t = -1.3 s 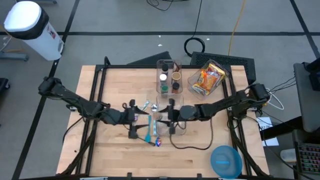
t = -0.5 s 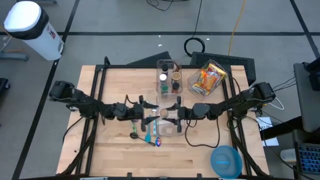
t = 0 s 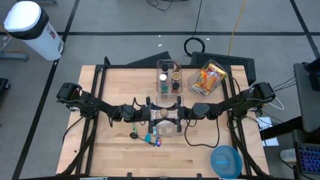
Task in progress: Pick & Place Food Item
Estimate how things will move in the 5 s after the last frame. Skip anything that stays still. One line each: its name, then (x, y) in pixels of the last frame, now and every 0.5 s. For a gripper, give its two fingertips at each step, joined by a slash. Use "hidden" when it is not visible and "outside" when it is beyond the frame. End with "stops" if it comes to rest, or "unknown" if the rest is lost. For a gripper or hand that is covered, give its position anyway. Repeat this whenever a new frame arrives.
small spice jar: (164, 113) (164, 114) (164, 115) (163, 116) (163, 116) (163, 117) (165, 104) (168, 88) (170, 83) (170, 83) (170, 80)
robot's left gripper: (166, 109)/(167, 118) (165, 110)/(166, 117) (161, 113)/(162, 120) (164, 114)/(165, 120) (164, 114)/(165, 120) (164, 112)/(165, 122) (157, 106)/(158, 118) stops
robot's right gripper: (162, 117)/(162, 110) (163, 118)/(163, 111) (169, 121)/(170, 107) (163, 122)/(164, 109) (162, 120)/(163, 112) (162, 119)/(163, 114) (167, 100)/(168, 95) (170, 81)/(173, 77) (168, 84)/(170, 80) (166, 81)/(168, 77) (169, 72)/(173, 68)

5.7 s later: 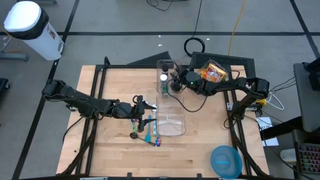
small spice jar: (172, 78) (173, 80) (171, 83) (170, 86) (170, 88) stops
teal plastic spoon: (149, 130) (149, 130) (149, 130) (149, 130) (149, 130) (149, 130) (149, 130) (149, 130) (149, 130) (146, 126) (143, 121)
robot's left gripper: (156, 109)/(157, 119) (156, 108)/(157, 119) (156, 108)/(157, 118) (156, 108)/(157, 118) (156, 107)/(157, 118) (151, 109)/(152, 118) (149, 104)/(152, 110) (152, 104)/(155, 108) (153, 105)/(155, 108) (153, 104)/(154, 104) (154, 97)/(154, 97)
robot's right gripper: (171, 74)/(175, 71) (169, 77)/(173, 74) (168, 83)/(171, 79) (166, 85)/(170, 80) (166, 85)/(170, 79) (171, 98)/(174, 90) (174, 111)/(175, 102) stops

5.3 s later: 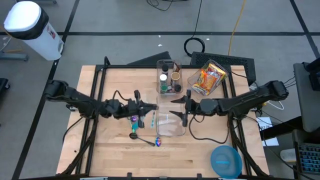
silver spoon with blue handle: (154, 115) (156, 115) (157, 115) (158, 115) (161, 115) (167, 118) stops
robot's left gripper: (157, 105)/(157, 106) (159, 106)/(159, 107) (159, 105)/(159, 106) (161, 106)/(161, 106) (162, 106)/(163, 108) (158, 104)/(159, 106) (158, 104)/(158, 107) (158, 104)/(158, 107) (157, 105)/(158, 108) (151, 117)/(151, 126) (153, 130)/(151, 138)
robot's right gripper: (170, 111)/(171, 102) (161, 115)/(161, 106) (160, 110)/(160, 106) (160, 109)/(160, 106) (161, 108)/(161, 108) (166, 111)/(166, 111) (166, 111)/(166, 111) (165, 114)/(166, 113) (165, 116)/(166, 111) stops

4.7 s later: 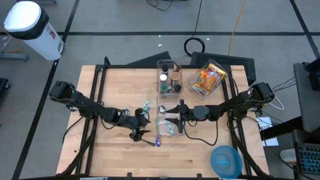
large iridescent spoon: (158, 134) (158, 134) (158, 134) (158, 134) (157, 134) (156, 134) hidden hidden hidden (138, 127) (138, 127)
black spoon: (142, 139) (142, 139) (142, 139) hidden hidden hidden hidden hidden hidden (126, 131) (126, 131)
teal plastic spoon: (141, 118) (141, 118) (141, 118) (142, 118) (142, 118) (142, 118) (140, 115) (137, 112) stops
purple iridescent spoon: (139, 113) (139, 113) (139, 113) (139, 113) (139, 113) (139, 113) (137, 111) (135, 109) stops
robot's left gripper: (151, 122)/(150, 131) (154, 136)/(152, 143) (160, 139)/(158, 146) (161, 143)/(161, 144) (160, 143)/(160, 143) (160, 143)/(160, 143) (150, 140)/(150, 140) (148, 130)/(148, 131) (137, 120)/(142, 125) (137, 120)/(142, 125) (140, 119)/(145, 125)

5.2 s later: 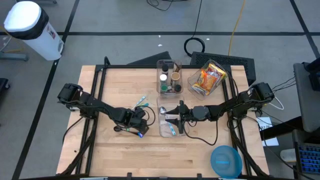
large iridescent spoon: (138, 127) (138, 127) (137, 125) (141, 119) (149, 110) (157, 113) (162, 116) (167, 115) (172, 113) (177, 111) (177, 114)
robot's left gripper: (139, 119)/(144, 124) (136, 119)/(141, 124) (140, 120)/(141, 121) (145, 116)/(145, 116) (152, 107)/(153, 107) (160, 113)/(160, 114) (161, 116)/(161, 116) (162, 118)/(162, 119) (159, 117)/(160, 126) (151, 118)/(152, 130) (152, 115)/(153, 127)
robot's right gripper: (165, 120)/(166, 113) (165, 120)/(166, 113) (165, 120)/(166, 113) (165, 120)/(166, 113) (164, 113)/(165, 106) (164, 113)/(165, 105) (165, 118)/(164, 113) (165, 117)/(165, 117) (165, 116)/(165, 116) (174, 110)/(174, 110) (177, 123)/(177, 123)

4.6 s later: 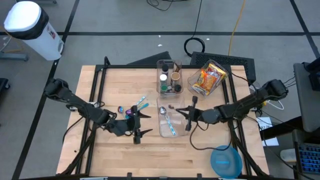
silver spoon with blue handle: (167, 120) (166, 121) (164, 121) (162, 121) (162, 119) stops
large iridescent spoon: (178, 111) (177, 114) (175, 118) (174, 119) (172, 115) (169, 116) (168, 119) stops
black spoon: (127, 129) (127, 129) (127, 129) (127, 129) (127, 129) (127, 129) (127, 129) (127, 129) (127, 129) (130, 129) (135, 128)
robot's left gripper: (151, 117)/(153, 129) (152, 115)/(153, 127) (152, 115)/(153, 127) (152, 115)/(153, 127) (152, 115)/(153, 127) (151, 115)/(153, 127) (151, 115)/(153, 127) (142, 125)/(142, 135) (124, 123)/(124, 133) (121, 127)/(121, 135) (122, 132)/(122, 133)
robot's right gripper: (176, 109)/(176, 109) (178, 123)/(178, 123) (173, 124)/(173, 124) (173, 119)/(173, 119) (172, 113)/(172, 113) (172, 118)/(172, 116) (172, 128)/(172, 122) stops

